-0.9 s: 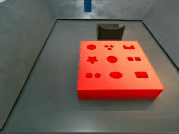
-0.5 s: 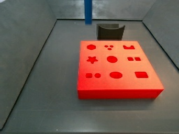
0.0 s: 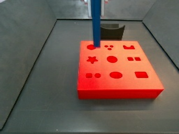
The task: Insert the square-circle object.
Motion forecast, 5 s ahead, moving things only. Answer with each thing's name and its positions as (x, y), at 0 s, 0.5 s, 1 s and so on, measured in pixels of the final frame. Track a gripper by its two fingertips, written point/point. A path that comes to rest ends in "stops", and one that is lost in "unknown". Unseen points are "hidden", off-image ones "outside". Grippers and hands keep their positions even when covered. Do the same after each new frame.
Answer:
blue square-circle peg: (96, 19) (103, 37) (101, 38) (95, 42) (89, 40) (95, 41) (98, 46) (97, 51) (97, 55) (95, 58) (93, 60)
gripper: (105, 14)/(87, 15) (112, 34)/(94, 34) (110, 36)/(94, 34) (102, 43)/(90, 38) (92, 42)/(84, 35) (99, 44)/(93, 35) (101, 53)/(98, 43) (102, 56)/(100, 47) (98, 61)/(97, 51) (96, 63)/(95, 54) (94, 65)/(93, 55)

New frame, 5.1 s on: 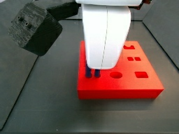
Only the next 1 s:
blue square-circle peg: (93, 60) (96, 63) (93, 69)
gripper: (94, 65)/(93, 55) (97, 68)/(96, 58) (94, 72)/(94, 63)

